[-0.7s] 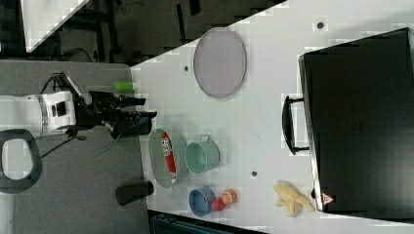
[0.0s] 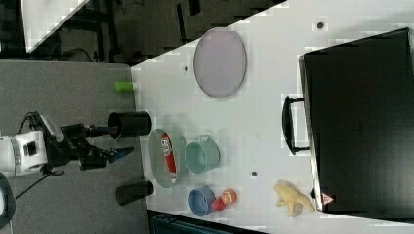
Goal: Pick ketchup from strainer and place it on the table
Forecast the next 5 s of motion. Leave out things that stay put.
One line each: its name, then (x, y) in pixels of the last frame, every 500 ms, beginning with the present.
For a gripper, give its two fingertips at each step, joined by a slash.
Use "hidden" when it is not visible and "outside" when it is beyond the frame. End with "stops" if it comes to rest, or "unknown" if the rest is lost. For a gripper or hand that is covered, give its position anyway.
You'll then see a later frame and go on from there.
red ketchup bottle: (168, 156) (168, 156) (168, 156) (168, 156) (169, 157) (166, 157) (150, 158) (133, 158) (133, 151) (174, 137) (215, 124)
black robot gripper: (118, 130)/(133, 149) (125, 141)/(136, 153) (133, 152)/(139, 156) (143, 157)/(147, 157) (158, 155)/(162, 155) (167, 153)/(171, 154) (154, 155)/(158, 156) (139, 155)/(143, 157) (138, 149)/(143, 150) (179, 139)/(185, 138) (221, 128)/(227, 126)

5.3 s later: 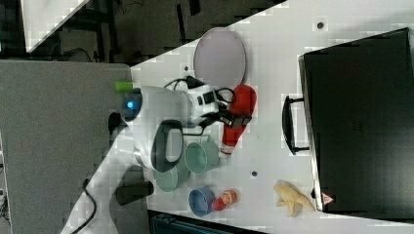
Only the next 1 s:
red ketchup bottle: (238, 116) (241, 127) (244, 134)
black robot gripper: (244, 122)/(250, 120) (240, 126)/(247, 124) (235, 128)/(241, 125)

